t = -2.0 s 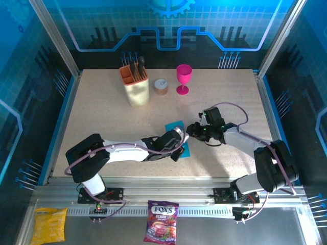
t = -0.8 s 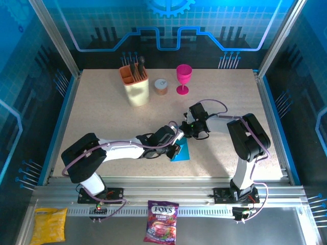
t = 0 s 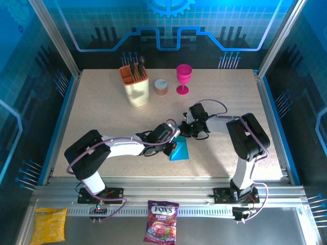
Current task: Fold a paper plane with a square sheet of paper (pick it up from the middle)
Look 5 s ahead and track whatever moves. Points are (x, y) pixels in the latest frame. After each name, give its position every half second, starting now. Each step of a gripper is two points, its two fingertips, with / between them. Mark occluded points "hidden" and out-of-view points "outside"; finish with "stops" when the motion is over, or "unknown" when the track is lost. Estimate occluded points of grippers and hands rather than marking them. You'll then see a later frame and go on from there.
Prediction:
robot's right gripper: (178, 134)/(178, 135) (177, 134)/(177, 134) (177, 134)/(177, 134) (177, 134)/(177, 134) (177, 134)/(177, 134) (177, 134)/(177, 134) (177, 134)/(177, 134) (177, 134)/(177, 134) (180, 131)/(180, 131) (179, 144)/(180, 144) (179, 145)/(180, 146)

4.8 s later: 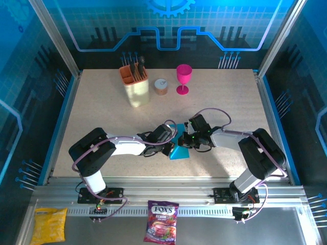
robot's left gripper: (171, 146)/(171, 146) (172, 146)/(172, 146) (174, 140)/(176, 141) (179, 151)/(179, 151) (176, 153)/(177, 154) (174, 157)/(174, 157) (167, 163)/(167, 163) (175, 150)/(175, 150) stops
robot's right gripper: (179, 144)/(179, 144) (180, 145)/(180, 145) (180, 145)/(180, 145) (180, 145)/(180, 145) (180, 145)/(180, 146) (180, 146)/(180, 146) (180, 146)/(180, 146) (180, 146)/(180, 146) (181, 144)/(181, 144) (186, 136)/(186, 137) (184, 136)/(185, 137)

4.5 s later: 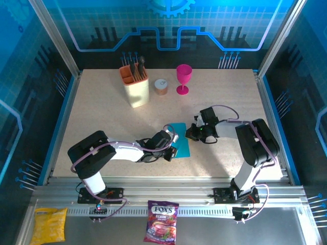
robot's left gripper: (175, 152)/(175, 152) (175, 152)/(175, 152) (175, 152)/(175, 152) (175, 152)/(175, 152) (176, 152)/(176, 152) (176, 152)/(176, 152) (181, 148)/(181, 148) (178, 152)/(178, 152) (176, 153)/(176, 153) (168, 160)/(170, 161) (176, 134)/(177, 134)
robot's right gripper: (186, 136)/(186, 137) (185, 136)/(185, 136) (180, 146)/(180, 146) (184, 140)/(184, 140) (194, 134)/(194, 134) (184, 138)/(184, 138) stops

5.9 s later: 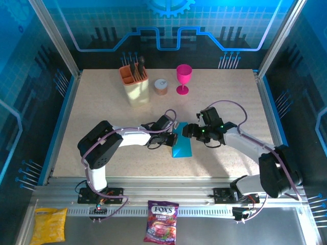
robot's right gripper: (184, 133)/(195, 136) (190, 151)/(198, 153) (188, 150)/(193, 152) (187, 150)/(193, 151) (180, 145)/(185, 146) (184, 139)/(190, 141) (185, 143)/(191, 144) (178, 143)/(183, 144) (180, 140)/(186, 142) (180, 135)/(185, 137) (183, 138)/(187, 139)

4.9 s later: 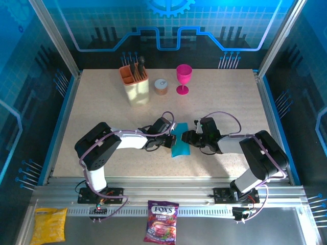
blue folded paper: (180, 140) (184, 137) (188, 135) (187, 136) (185, 141) (183, 144) (183, 144) (180, 143) (177, 143) stops
robot's left gripper: (174, 141)/(174, 141) (174, 141)/(174, 141) (165, 139)/(167, 139) (144, 133)/(159, 133) (129, 135)/(145, 132) (128, 137)/(145, 134) (143, 130)/(159, 129) (156, 126)/(172, 125) (167, 127)/(182, 126) stops
robot's right gripper: (182, 138)/(186, 139) (182, 137)/(185, 138) (187, 137)/(187, 137) (199, 127)/(199, 127) (184, 138)/(184, 138) (175, 140)/(182, 140) (190, 147)/(190, 147) (188, 147)/(188, 147) (183, 146)/(183, 147) (183, 151)/(183, 151) (183, 153)/(183, 153)

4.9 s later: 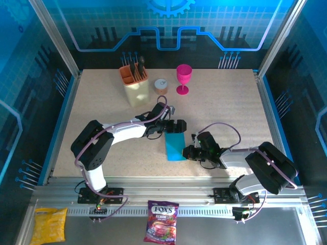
robot's left gripper: (169, 128)/(184, 128) (162, 128)/(178, 127) (157, 134)/(172, 132) (159, 136)/(173, 133) (161, 144)/(176, 140) (162, 151)/(176, 145) (164, 154)/(175, 149) (164, 155)/(173, 151) (168, 153)/(174, 150) (169, 152)/(175, 150) (168, 148)/(174, 146)
robot's right gripper: (183, 153)/(183, 153) (183, 149)/(183, 149) (182, 145)/(182, 145) stops

